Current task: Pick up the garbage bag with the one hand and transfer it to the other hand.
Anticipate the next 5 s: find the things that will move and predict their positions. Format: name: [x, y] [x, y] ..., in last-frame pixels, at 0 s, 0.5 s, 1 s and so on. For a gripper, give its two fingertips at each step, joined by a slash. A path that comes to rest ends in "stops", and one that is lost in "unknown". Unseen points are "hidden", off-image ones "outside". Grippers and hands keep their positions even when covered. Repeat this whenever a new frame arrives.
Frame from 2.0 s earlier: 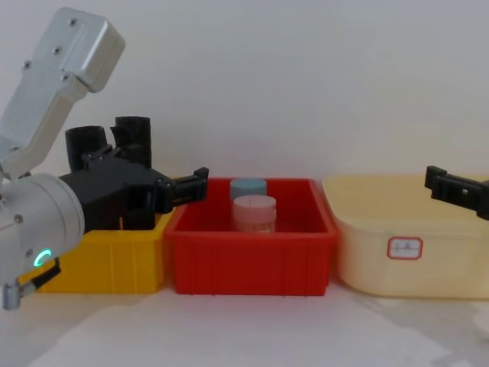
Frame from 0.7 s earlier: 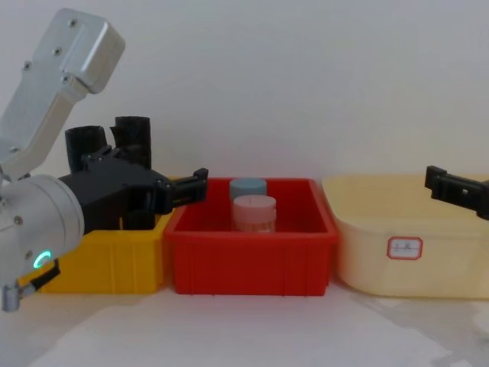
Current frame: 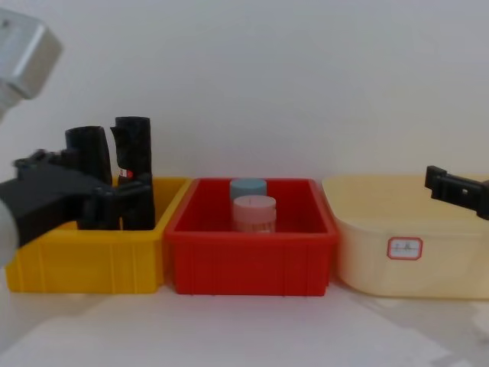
black garbage bag roll: [94, 193] [94, 193] [94, 193] [94, 193] [94, 193] [94, 193] [92, 189] [90, 181] [118, 124] [168, 100] [223, 88]
robot's left gripper: [81, 154]/[149, 180] [14, 153]/[85, 175] [23, 158]/[91, 174] [37, 154]/[102, 167] [49, 148]/[111, 160] [57, 148]/[116, 158] [64, 154]/[110, 160] [74, 144]/[102, 148] [103, 79]/[128, 83] [164, 3]/[189, 7] outside

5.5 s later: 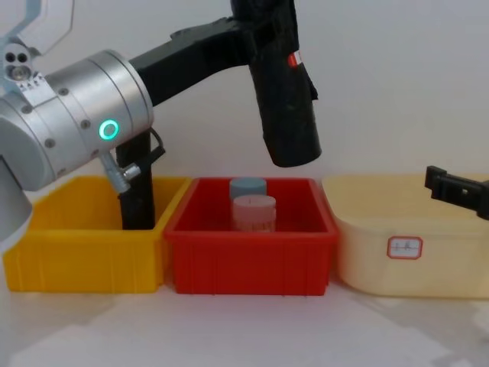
black garbage bag roll: [278, 76] [285, 81] [287, 83] [288, 83] [288, 83] [288, 83] [288, 83] [288, 84] [288, 84] [293, 84] [331, 77]
robot's left gripper: [262, 14]/[286, 13] [270, 23]/[293, 20] [272, 25]/[295, 23] [273, 26]/[296, 23] [273, 26]/[296, 24] [273, 26]/[296, 23] [273, 26]/[296, 24] [273, 26]/[296, 24] [273, 26]/[296, 24] [268, 26]/[303, 22] [255, 28]/[317, 21]
robot's right gripper: [424, 174]/outside [413, 172]/[480, 158] [368, 159]/[428, 134] [325, 145]/[378, 113] [299, 138]/[349, 104] [280, 133]/[329, 100] [267, 131]/[316, 98] [252, 145]/[300, 113] [255, 147]/[285, 127] [262, 144]/[289, 127] [297, 130]/[324, 115]

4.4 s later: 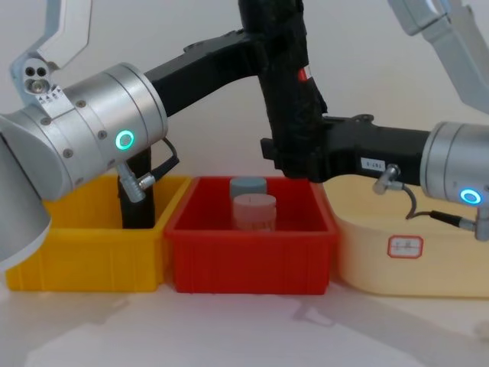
black garbage bag roll: [287, 86] [317, 78] [385, 72] [456, 87] [482, 178] [447, 221] [437, 226] stops
robot's left gripper: [270, 26]/[300, 23] [257, 28]/[315, 21] [255, 28]/[317, 21] [255, 28]/[317, 21] [255, 28]/[317, 21] [255, 28]/[317, 21] [239, 25]/[302, 20] [168, 13]/[233, 13] outside/[157, 1] outside outside
robot's right gripper: [260, 146]/[286, 128] [285, 134]/[312, 118] [352, 123]/[380, 110] [426, 137]/[456, 127] [459, 161]/outside [455, 160]/outside [428, 150]/[486, 131] [362, 160]/[416, 138] [297, 167]/[347, 143] [258, 179]/[306, 154] [238, 195]/[281, 169]

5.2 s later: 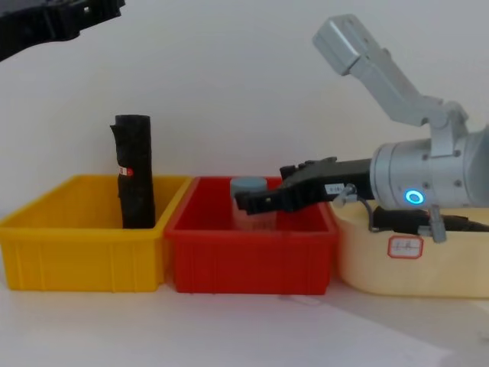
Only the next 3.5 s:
toothpick jar with pink lid: [254, 231] [254, 231] [254, 231] [255, 224] [268, 184] [300, 110] [351, 138] [381, 204]
robot's right gripper: [233, 200]/[275, 174] [227, 205]/[267, 179] [223, 214]/[262, 186] [227, 213]/[254, 193] [229, 169]/[257, 153] [268, 75]/[299, 63] [332, 105]/[363, 94] [357, 174]/[392, 158]

